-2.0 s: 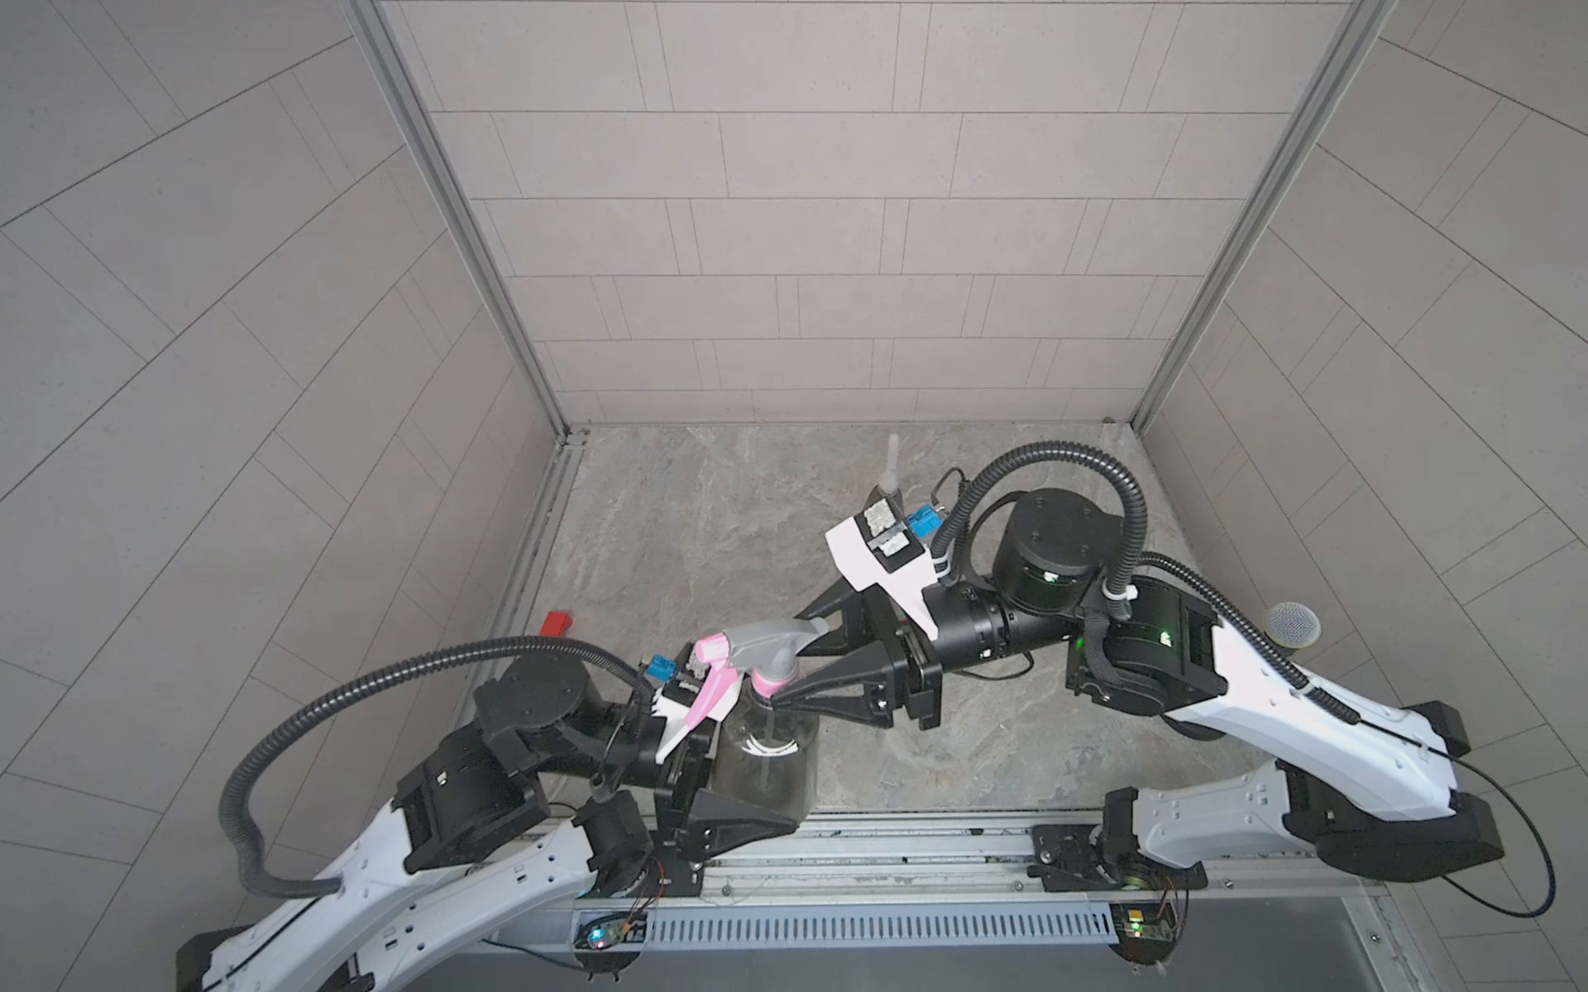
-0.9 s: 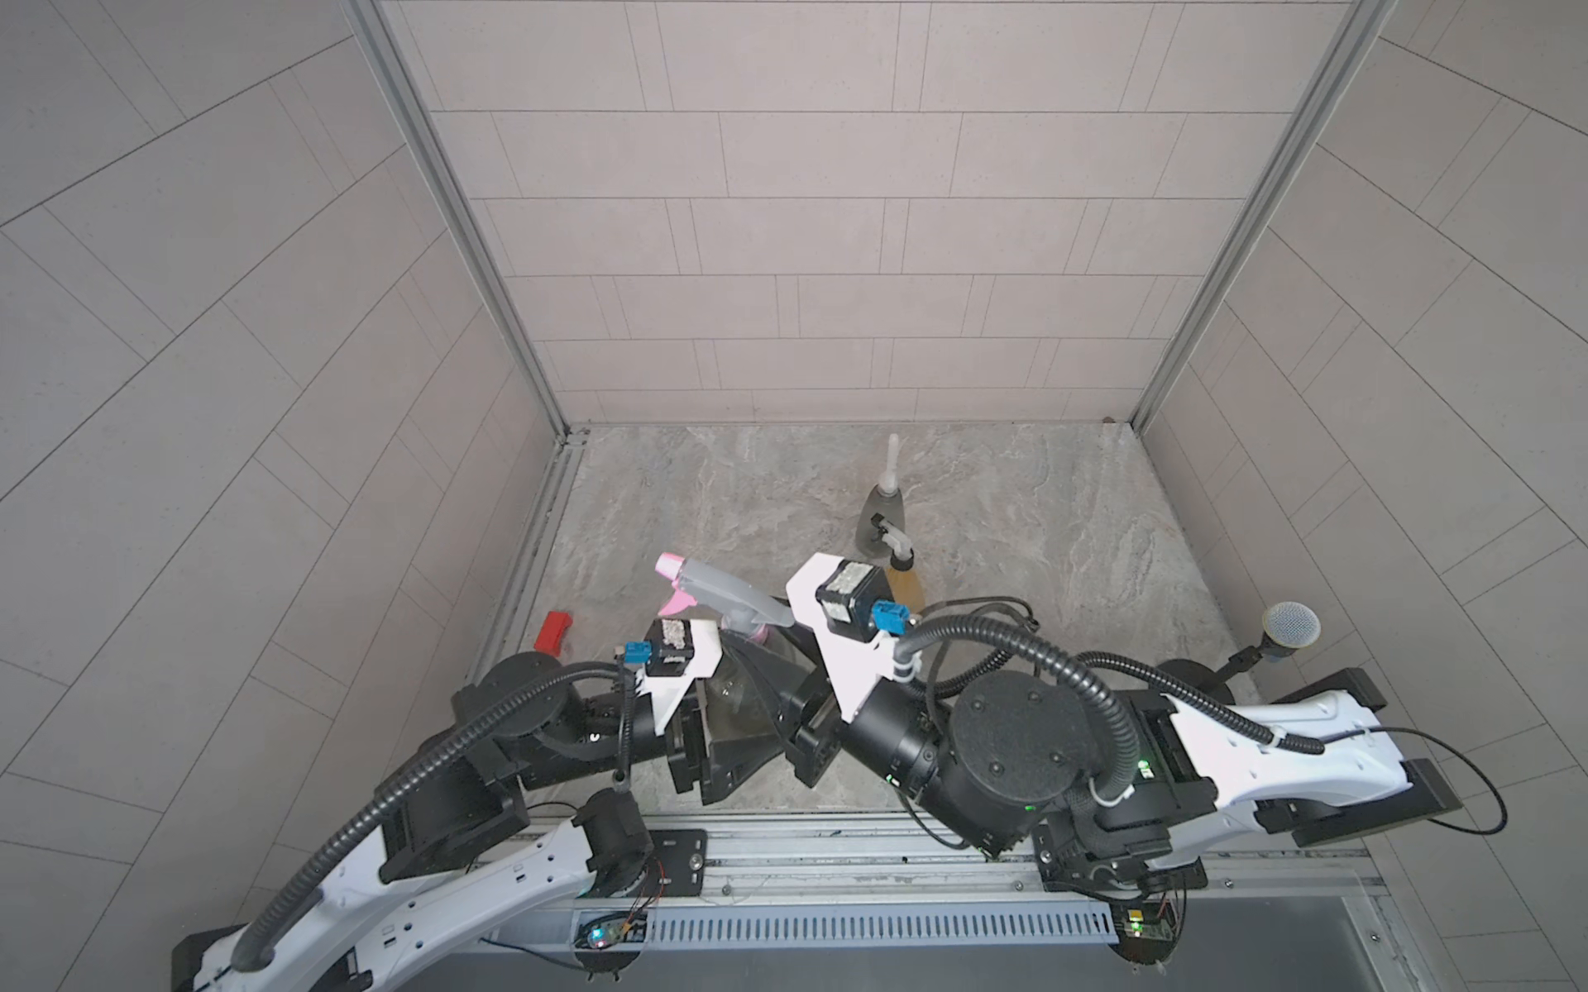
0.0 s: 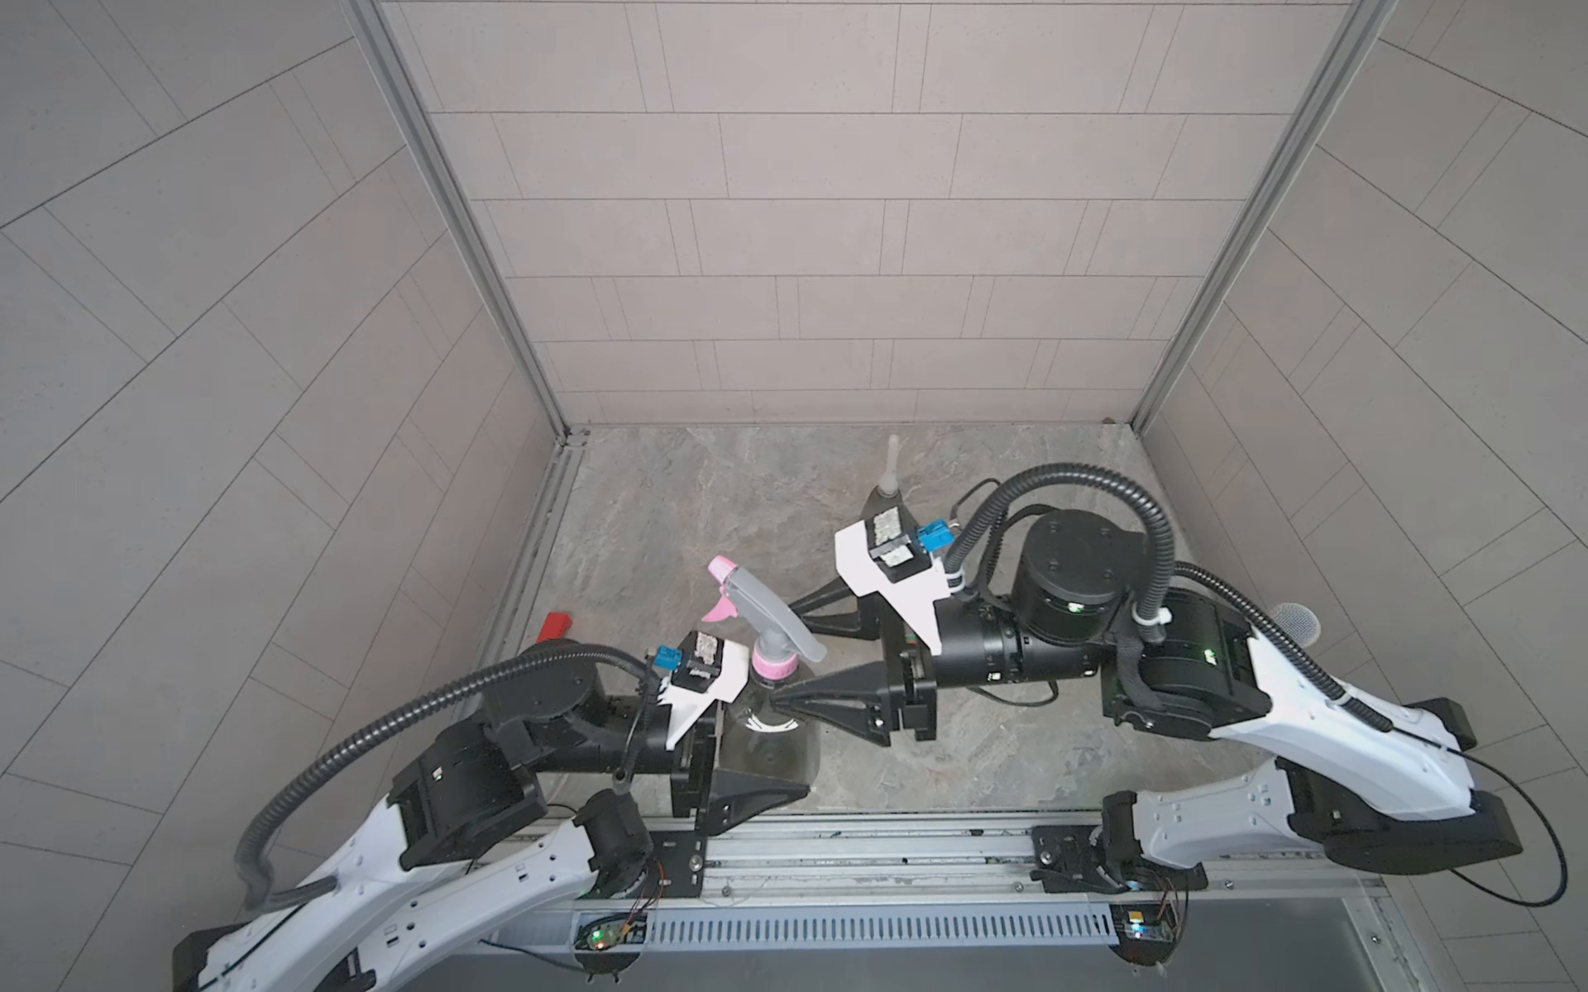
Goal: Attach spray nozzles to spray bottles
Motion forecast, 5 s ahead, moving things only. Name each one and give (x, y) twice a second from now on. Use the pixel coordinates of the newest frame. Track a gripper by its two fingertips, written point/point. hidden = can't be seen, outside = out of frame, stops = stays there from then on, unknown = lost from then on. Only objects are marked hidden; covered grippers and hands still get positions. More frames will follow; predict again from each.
smoky transparent bottle: (769, 734) (772, 724) (764, 694) (781, 719) (780, 700) (775, 670) (767, 655) (778, 683) (785, 699) (787, 697) (819, 645)
pink and grey spray nozzle: (762, 618) (762, 608) (749, 588) (772, 604) (768, 586) (757, 560) (744, 560) (766, 581) (781, 591) (787, 585) (811, 546)
left gripper: (809, 789)/(784, 707) (814, 779)/(789, 699) (816, 744)/(791, 675) (823, 775)/(796, 695) (822, 751)/(790, 677) (819, 714)/(781, 650) (809, 702)/(772, 637) (818, 734)/(787, 664) (823, 753)/(793, 674) (821, 749)/(784, 660) (791, 751)/(759, 660)
right gripper: (769, 699)/(787, 610) (757, 660)/(777, 620) (737, 640)/(772, 613) (801, 650)/(827, 573) (790, 630)/(818, 568) (760, 603)/(793, 572) (757, 655)/(811, 588) (754, 630)/(796, 578) (754, 611)/(789, 570) (759, 600)/(794, 563) (789, 558)/(819, 536)

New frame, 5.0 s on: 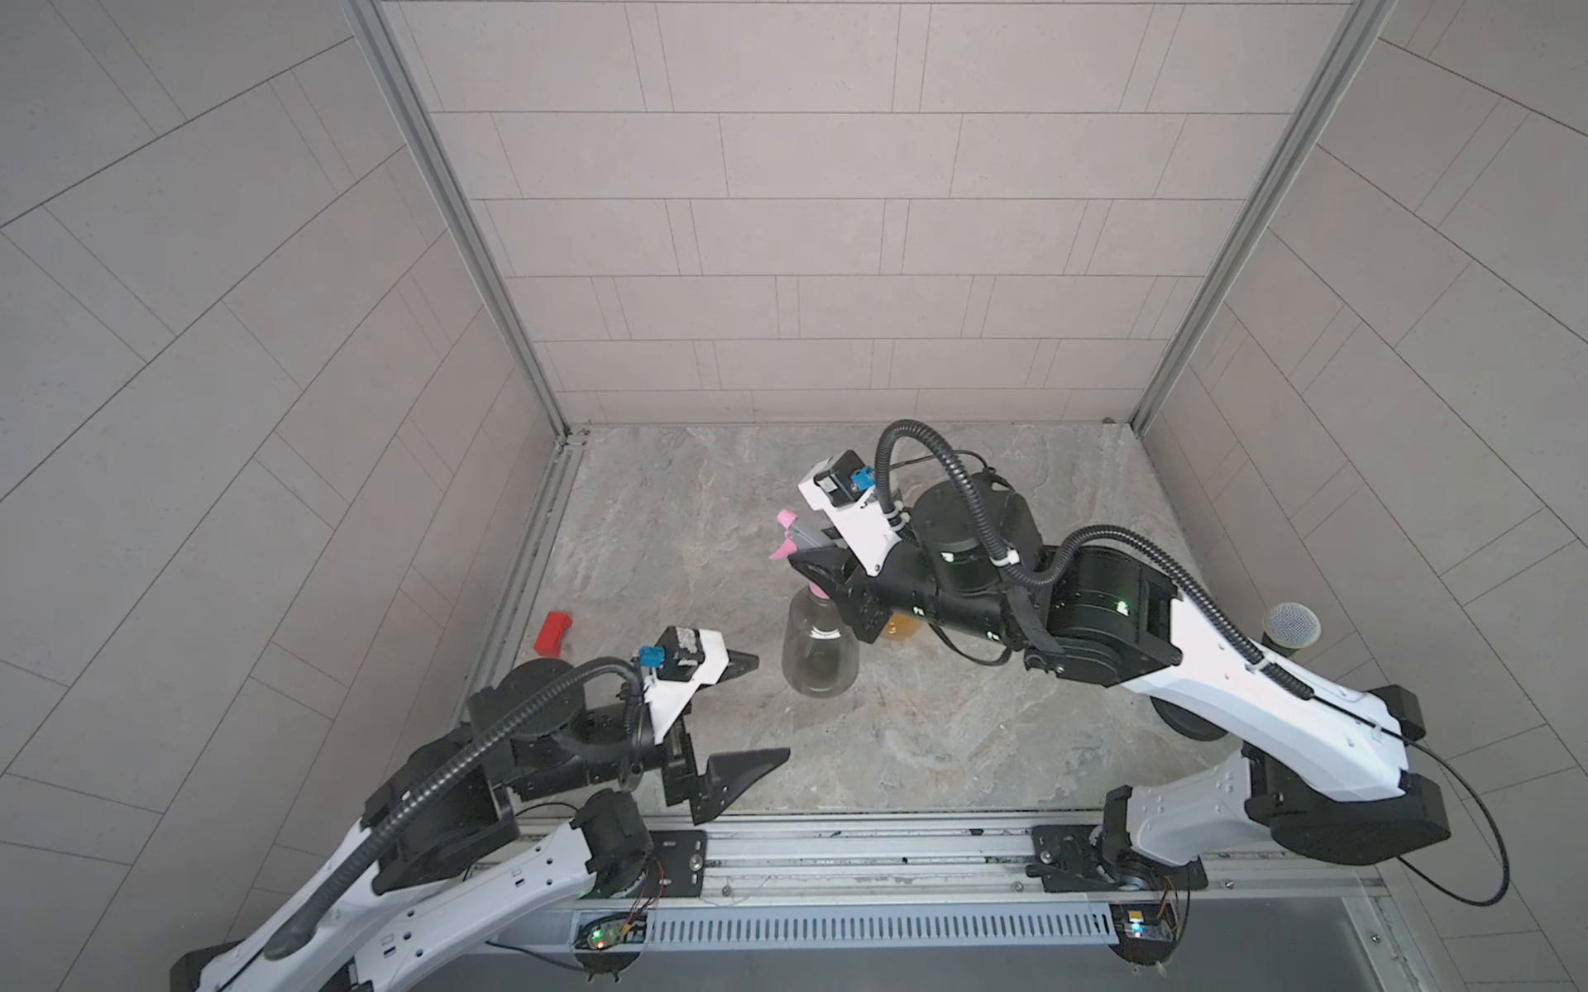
smoky transparent bottle: (819, 645) (791, 622) (777, 614) stops
pink and grey spray nozzle: (811, 546) (779, 553) (765, 550) stops
left gripper: (791, 751)/(759, 660) (687, 789)/(663, 677) (684, 773)/(651, 672) (681, 757)/(643, 665) (693, 716)/(643, 639) (724, 627)/(650, 580) (687, 498)/(586, 513) (700, 540)/(598, 551) (702, 554)/(606, 568) (692, 550)/(596, 568) (690, 548)/(593, 568)
right gripper: (789, 558)/(819, 536) (764, 575)/(789, 560) (751, 565)/(776, 553) (742, 569)/(775, 550) (747, 576)/(794, 543) (784, 578)/(839, 538) (871, 560)/(940, 523) (960, 527)/(1042, 515) (1015, 507)/(1094, 507) (1043, 547)/(1131, 556) (1031, 564)/(1123, 572)

